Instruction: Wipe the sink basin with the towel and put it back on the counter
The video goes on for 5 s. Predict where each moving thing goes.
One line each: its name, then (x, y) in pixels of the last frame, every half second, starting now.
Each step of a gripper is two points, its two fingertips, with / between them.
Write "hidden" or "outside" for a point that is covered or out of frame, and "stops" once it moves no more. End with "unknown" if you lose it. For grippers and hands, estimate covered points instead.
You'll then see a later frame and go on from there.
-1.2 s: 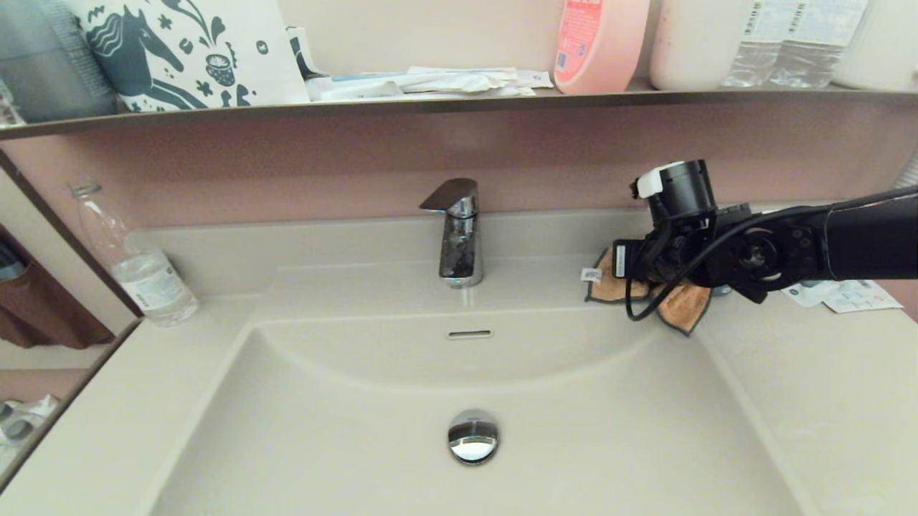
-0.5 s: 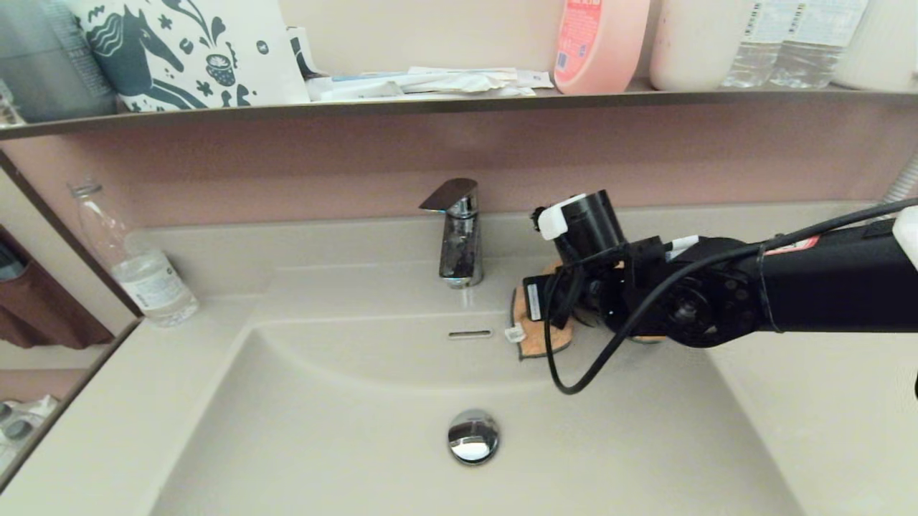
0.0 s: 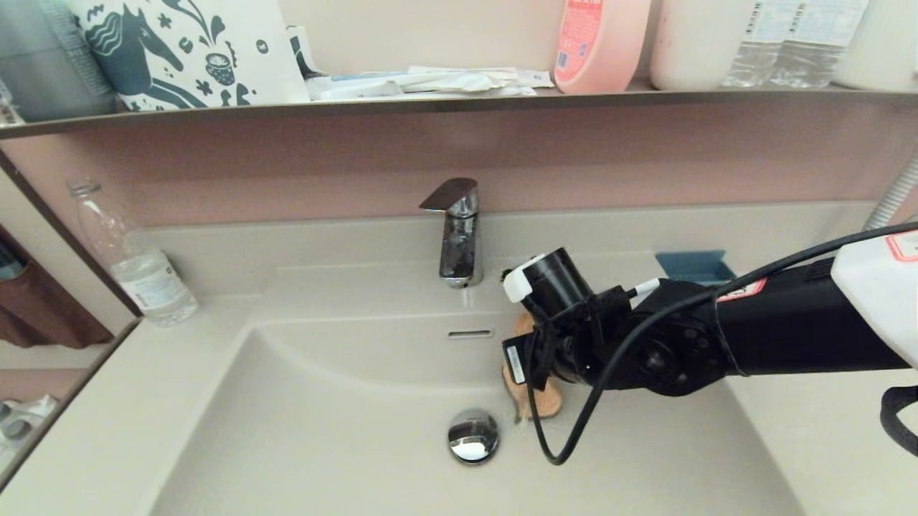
orange towel: (551, 358) (602, 334) (630, 317) (691, 311) (785, 308) (878, 304) (908, 365) (906, 388) (903, 396) (891, 395) (886, 392)
robot's right gripper: (538, 336)/(540, 336) (593, 303)/(595, 303) (613, 288)/(615, 288) (657, 291)/(659, 291) (713, 272)/(716, 272) (892, 253)/(896, 253) outside outside outside outside outside

